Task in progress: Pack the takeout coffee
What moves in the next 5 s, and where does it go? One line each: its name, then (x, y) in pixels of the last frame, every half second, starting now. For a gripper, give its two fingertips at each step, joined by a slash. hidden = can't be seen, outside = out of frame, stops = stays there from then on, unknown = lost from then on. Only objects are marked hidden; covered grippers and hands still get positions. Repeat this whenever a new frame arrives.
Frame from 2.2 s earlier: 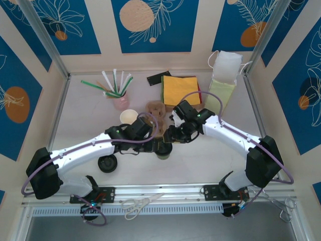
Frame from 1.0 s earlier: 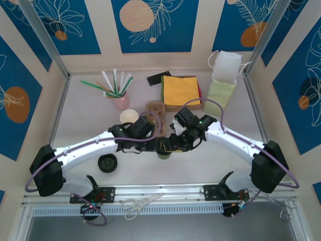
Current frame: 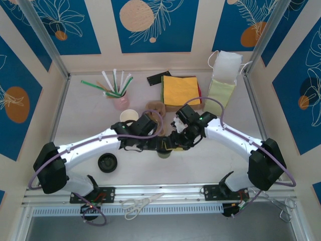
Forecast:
robot's left gripper: (155, 146)/(160, 146) (154, 141)/(160, 141) (153, 141)/(159, 141) (154, 141)/(159, 141) (152, 139)/(160, 140) (151, 142)/(158, 142) (153, 143)/(158, 143) (151, 143)/(158, 143) (149, 136)/(162, 136) (140, 128)/(157, 130) (135, 121)/(153, 123)
robot's right gripper: (168, 149)/(175, 149) (169, 145)/(177, 146) (169, 144)/(177, 145) (168, 145)/(175, 146) (167, 143)/(176, 143) (166, 145)/(175, 145) (167, 147)/(174, 147) (167, 146)/(174, 146) (168, 139)/(178, 140) (174, 130)/(191, 132) (208, 89)/(225, 96)

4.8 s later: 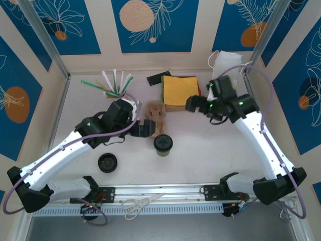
light green paper bag: (223, 84) (223, 84) (223, 84) (222, 85) (220, 90) (217, 107) (195, 120) (195, 119) stops
robot's left gripper: (135, 123)/(153, 126) (138, 118)/(157, 120) (141, 114)/(158, 117) (137, 113)/(154, 114) (138, 113)/(155, 114) (140, 114)/(156, 114) (139, 114)/(156, 115) (139, 115)/(155, 116) (139, 115)/(155, 116) (139, 115)/(155, 116) (126, 114)/(144, 114)
robot's right gripper: (190, 107)/(208, 112) (224, 79)/(237, 85) (231, 70)/(241, 75) (232, 76)/(237, 78) (236, 84)/(236, 84) (232, 104)/(232, 104) (211, 114)/(211, 114) (212, 111)/(212, 111) (213, 110)/(213, 110) (208, 108)/(218, 111) (199, 97)/(210, 98)

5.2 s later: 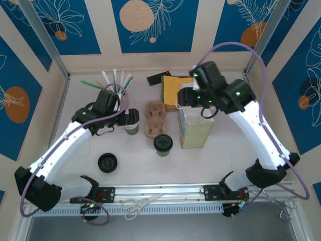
light green paper bag: (195, 117) (190, 118) (188, 118) (189, 118) (189, 118) (189, 118) (189, 118) (190, 118) (190, 118) stops
robot's left gripper: (118, 118)/(136, 116) (109, 131)/(126, 127) (111, 131)/(128, 128) (125, 125)/(139, 121) (151, 103)/(163, 102) (166, 95)/(174, 96) (169, 100)/(170, 100) (168, 107)/(168, 107) (171, 111)/(171, 111) (175, 114)/(175, 114) (172, 110)/(175, 110)
robot's right gripper: (182, 98)/(194, 97) (146, 101)/(157, 99) (152, 105)/(163, 103) (164, 102)/(180, 100) (196, 100)/(211, 102) (210, 102)/(221, 107) (217, 108)/(218, 108) (213, 112)/(213, 113) (209, 112)/(210, 112) (209, 105)/(210, 106) (208, 102)/(214, 104)

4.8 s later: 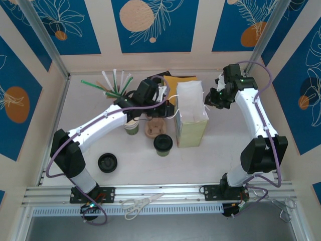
robot's left gripper: (174, 112)/(175, 112) (169, 106)/(177, 105) (162, 99)/(178, 99) (130, 94)/(146, 91) (97, 114)/(116, 109) (91, 125)/(110, 120) (95, 127)/(113, 121) (97, 126)/(115, 121) (99, 125)/(116, 120) stops
robot's right gripper: (208, 104)/(211, 105) (210, 99)/(220, 102) (214, 89)/(225, 93) (179, 89)/(190, 88) (137, 101)/(147, 98) (139, 109)/(147, 107) (150, 112)/(157, 112) (152, 117)/(158, 117) (153, 118)/(160, 118) stops

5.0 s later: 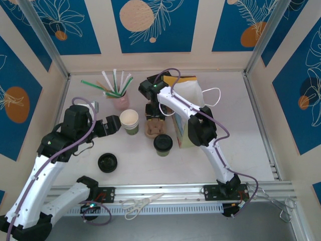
brown pulp cup carrier: (155, 119) (155, 119) (155, 118) (154, 117) (154, 117) (155, 117) (155, 116) (155, 116) (155, 115) (154, 113) (152, 107)
robot's left gripper: (100, 125)/(118, 120) (100, 125)/(118, 120) (100, 125)/(118, 120) (104, 125)/(121, 121) (129, 128)/(136, 123) (140, 128)/(147, 123) (144, 131)/(152, 126) (145, 132)/(153, 127) (146, 132)/(154, 127) (142, 126)/(153, 120) (131, 120)/(144, 115)
robot's right gripper: (153, 120)/(160, 120) (154, 119)/(159, 119) (153, 119)/(158, 119) (153, 117)/(158, 117) (153, 117)/(158, 117) (153, 117)/(158, 117) (153, 116)/(158, 116) (153, 116)/(158, 116) (153, 116)/(158, 116) (152, 113)/(157, 113) (151, 108)/(156, 108)

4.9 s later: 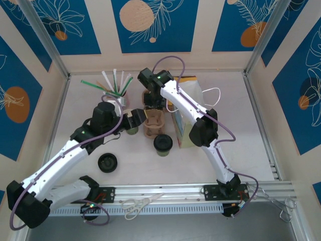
brown pulp cup carrier: (153, 108) (150, 103) (149, 83) (154, 64) (181, 69) (191, 85) (191, 94) (190, 100) (189, 103) (190, 106) (191, 109)
robot's left gripper: (133, 120)/(146, 115) (121, 123)/(135, 118) (117, 125)/(131, 120) (116, 124)/(131, 119) (120, 118)/(135, 116) (122, 116)/(138, 114) stops
robot's right gripper: (151, 109)/(157, 109) (148, 104)/(153, 103) (144, 90)/(150, 90) (152, 66)/(158, 66) (184, 70)/(190, 70) (190, 89)/(196, 89) (188, 95)/(194, 94) (188, 101)/(194, 100) (188, 105)/(193, 105) (188, 110)/(193, 109) (188, 112)/(193, 112)

